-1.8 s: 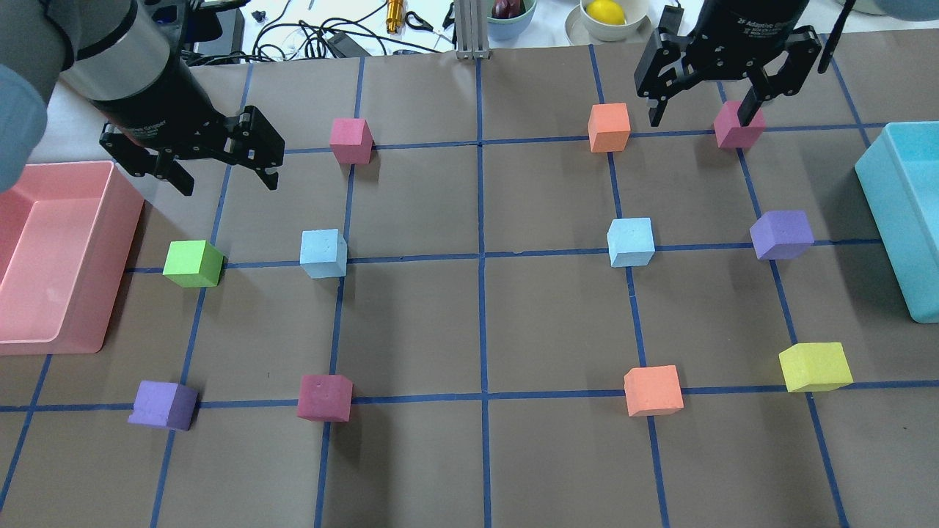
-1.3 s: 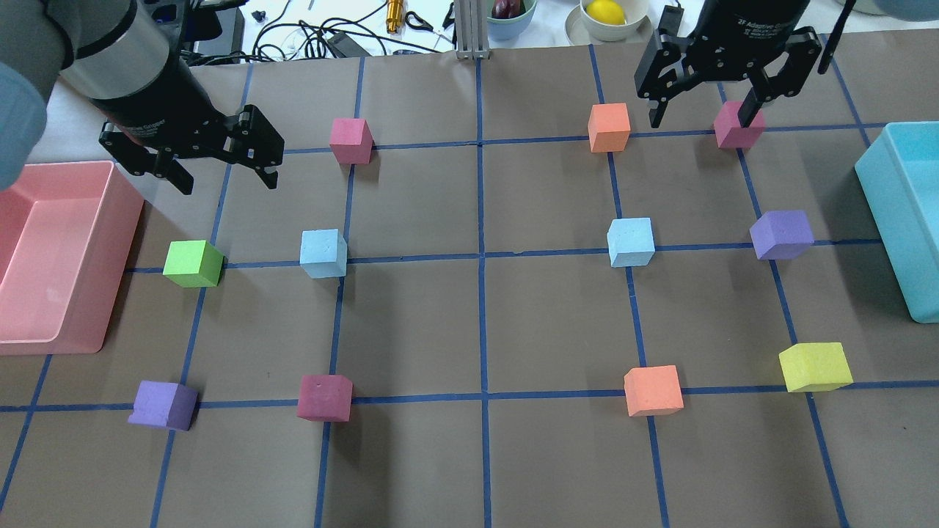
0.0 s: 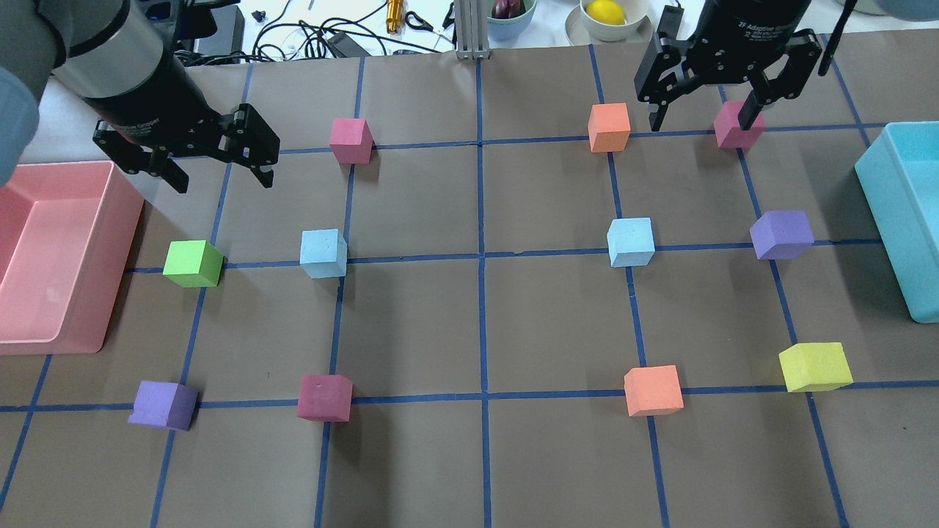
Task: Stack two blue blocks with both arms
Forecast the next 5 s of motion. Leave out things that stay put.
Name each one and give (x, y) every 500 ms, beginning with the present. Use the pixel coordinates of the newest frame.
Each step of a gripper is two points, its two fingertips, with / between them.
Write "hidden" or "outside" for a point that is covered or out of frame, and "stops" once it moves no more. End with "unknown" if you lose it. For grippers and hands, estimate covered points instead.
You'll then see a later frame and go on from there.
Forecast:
light blue block: (631, 242) (631, 242) (631, 242) (631, 242) (631, 242) (631, 240) (607, 223) (548, 210) (494, 230) (477, 246) (482, 248)
robot's left gripper: (190, 187)/(268, 181) (190, 188)/(269, 183) (193, 192)/(271, 186) (196, 194)/(274, 188) (200, 195)/(276, 190) (202, 196)/(276, 193) (203, 196)/(277, 193) (217, 210)/(287, 208) (265, 247)/(322, 248) (286, 260)/(338, 261) (294, 259)/(343, 256)
robot's right gripper: (657, 126)/(739, 125) (646, 139)/(723, 139) (617, 175)/(678, 175) (607, 214)/(662, 215) (603, 237)/(656, 238) (612, 238)/(650, 237) (604, 216)/(636, 215) (526, 199)/(557, 201) (479, 224)/(506, 226) (467, 242)/(494, 243) (461, 235)/(508, 236)

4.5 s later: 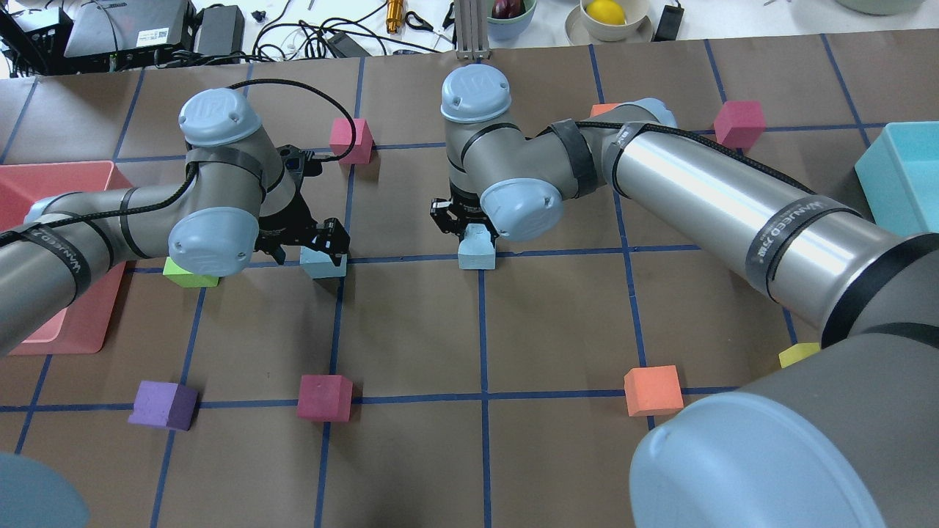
light blue block: (323, 254) (323, 254) (331, 239) (375, 222) (442, 222) (471, 231) (480, 236) stops
robot's left gripper: (286, 260)/(337, 261) (294, 259)/(343, 256) (307, 252)/(338, 250) (353, 219)/(382, 216) (429, 224)/(459, 220) (461, 227)/(491, 222) (465, 239)/(496, 234) (451, 230)/(506, 222) (427, 201)/(491, 192) (317, 200)/(395, 193) (239, 187)/(320, 183)
robot's right gripper: (467, 241)/(494, 243) (461, 235)/(507, 237) (504, 195)/(562, 200) (592, 170)/(663, 170) (667, 171)/(749, 173) (691, 171)/(775, 174) (697, 174)/(782, 174) (684, 166)/(767, 168) (678, 166)/(759, 170) stops

